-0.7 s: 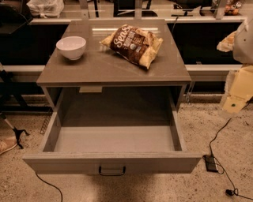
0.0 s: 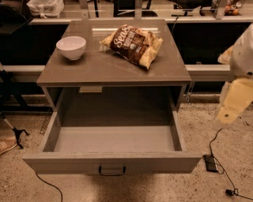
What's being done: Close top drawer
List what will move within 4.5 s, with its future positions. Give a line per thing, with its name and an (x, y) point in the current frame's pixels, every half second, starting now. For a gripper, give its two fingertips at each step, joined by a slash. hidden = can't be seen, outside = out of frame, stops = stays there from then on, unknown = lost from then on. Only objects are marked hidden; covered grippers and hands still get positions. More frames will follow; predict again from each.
grey drawer with black handle: (113, 130) (113, 130) (113, 130) (113, 130) (114, 118) (114, 118) (114, 113) (114, 107) (115, 98) (115, 93)
robot gripper with yellow fingers: (221, 127)/(217, 116) (206, 146)/(202, 136) (191, 165)/(187, 157) (180, 180)/(176, 172) (174, 174)/(170, 164) (173, 172)/(170, 163) (168, 162)/(166, 153) (160, 145)/(159, 138) (152, 125)/(151, 118) (155, 123)/(156, 116)

